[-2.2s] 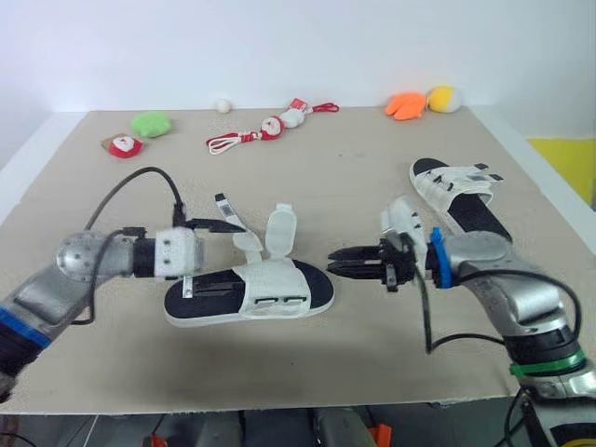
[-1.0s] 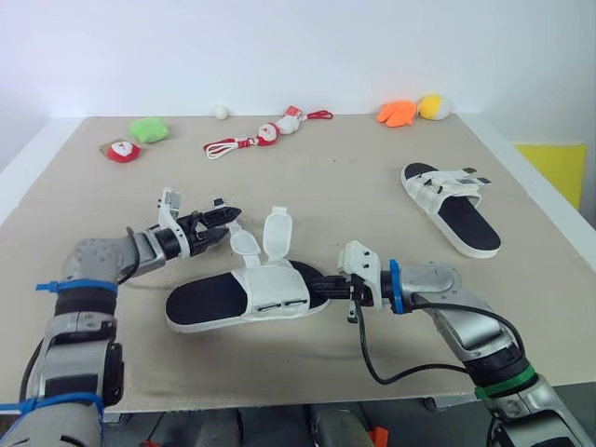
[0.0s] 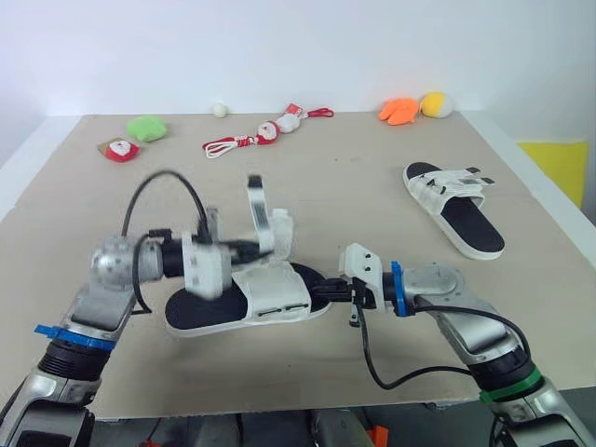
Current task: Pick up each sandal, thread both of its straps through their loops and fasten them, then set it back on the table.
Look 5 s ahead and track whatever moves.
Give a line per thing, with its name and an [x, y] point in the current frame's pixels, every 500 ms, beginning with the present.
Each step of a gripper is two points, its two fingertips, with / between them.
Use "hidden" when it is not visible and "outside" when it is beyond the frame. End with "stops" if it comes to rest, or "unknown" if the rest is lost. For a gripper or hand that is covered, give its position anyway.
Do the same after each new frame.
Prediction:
left gripper: [267, 247]/[265, 252] [274, 278]/[269, 284] [249, 256]/[251, 306] [231, 305]/[235, 317] [262, 373]/[247, 334] [294, 362]/[279, 342] [280, 342]/[275, 344] [257, 305]/[253, 308] [247, 282]/[243, 284] [252, 298]/[248, 300] [255, 307]/[252, 309]

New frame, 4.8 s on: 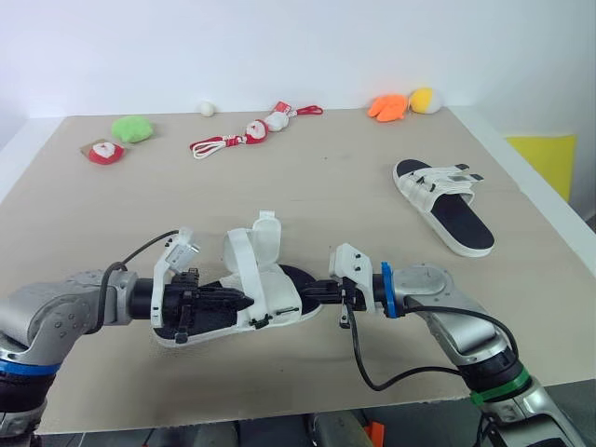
left gripper: [254, 301]/[250, 303] [257, 315]/[253, 317] [259, 317]/[256, 319] [262, 311]/[258, 313] [264, 305]/[261, 306] [244, 330]/[234, 297] [278, 374]/[262, 335] [281, 376]/[265, 348] [272, 385]/[268, 387] [271, 403]/[263, 389] [251, 364]/[241, 351]

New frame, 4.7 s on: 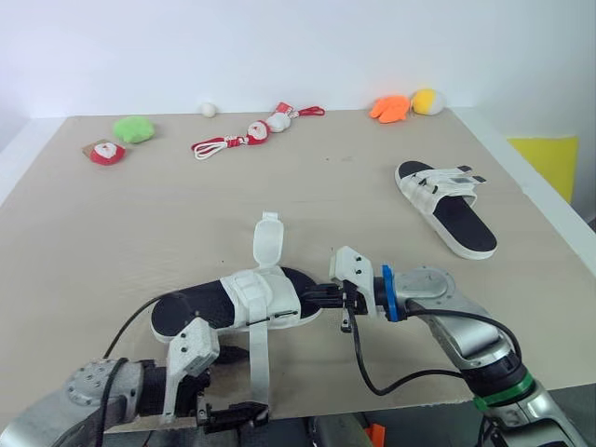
white sandal with black insole: [238, 302] [239, 298] [240, 297] [240, 297] [240, 296] [240, 296] [239, 296] [244, 295] [249, 295] [247, 295] [243, 295]
left gripper: [268, 408]/[251, 355] [235, 326]/[232, 347] [251, 331]/[246, 377] [275, 365]/[266, 403] [281, 373]/[274, 392] [271, 357]/[270, 373] [260, 353]/[258, 384] [273, 373]/[266, 406] [284, 375]/[277, 397] [279, 365]/[276, 369] [266, 352]/[262, 364]
right gripper: [300, 292]/[302, 298] [299, 296]/[301, 302] [300, 299]/[302, 304] [301, 300]/[303, 306] [302, 301]/[304, 306] [301, 301]/[303, 306] [301, 301]/[303, 306] [304, 304]/[306, 309] [308, 308]/[309, 313] [305, 308]/[307, 314] [302, 307]/[304, 313]

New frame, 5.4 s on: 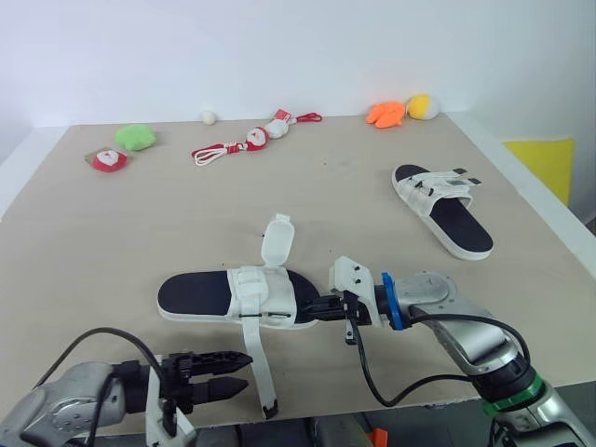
white sandal with black insole: [241, 295] [243, 295] [243, 294] [240, 293] [238, 292] [236, 291] [234, 290] [233, 289] stops
left gripper: [253, 359]/[249, 383] [279, 367]/[273, 380] [282, 345]/[278, 350] [276, 305]/[273, 309] [271, 264]/[268, 268] [267, 244]/[264, 247] [264, 237]/[261, 241] [261, 230]/[258, 234] [255, 224]/[253, 228] [248, 218]/[246, 222] [243, 215]/[240, 220]
right gripper: [301, 307]/[303, 313] [302, 309]/[304, 314] [301, 308]/[303, 313] [299, 306]/[301, 311] [296, 304]/[298, 309] [295, 302]/[296, 307] [294, 301]/[295, 306] [293, 299]/[295, 305] [292, 297]/[294, 303] stops

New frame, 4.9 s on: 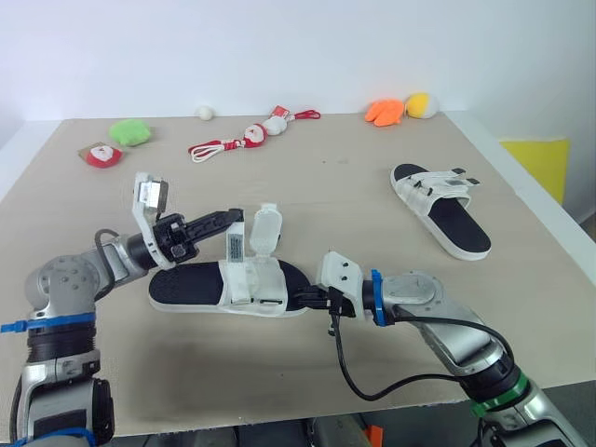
left gripper: [243, 213]/[240, 218] [242, 224]/[240, 229] [246, 236]/[243, 240] [228, 228]/[241, 237] [222, 211]/[242, 223] [258, 213]/[271, 233] [281, 228]/[285, 232] [284, 172]/[284, 177] [301, 252]/[298, 256] [282, 231]/[286, 258] [275, 268]/[274, 279]

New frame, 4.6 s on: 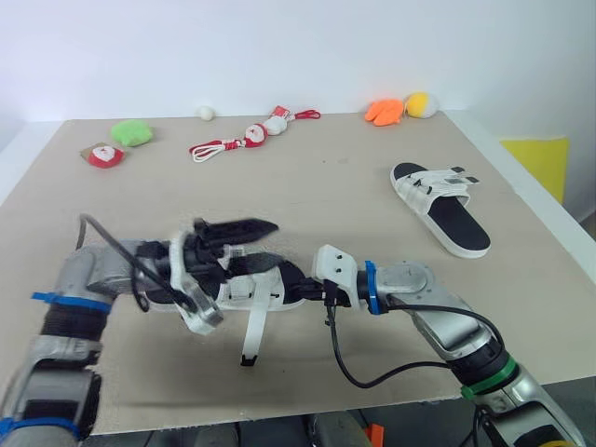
left gripper: [278, 227]/[284, 259] [274, 278]/[272, 284] [270, 330]/[260, 308] [267, 363]/[252, 323] [269, 322]/[258, 298] [270, 282]/[263, 272] [273, 252]/[269, 255] [276, 265]/[272, 268] [277, 265]/[274, 268] [278, 261]/[275, 264] [279, 258]/[276, 261]

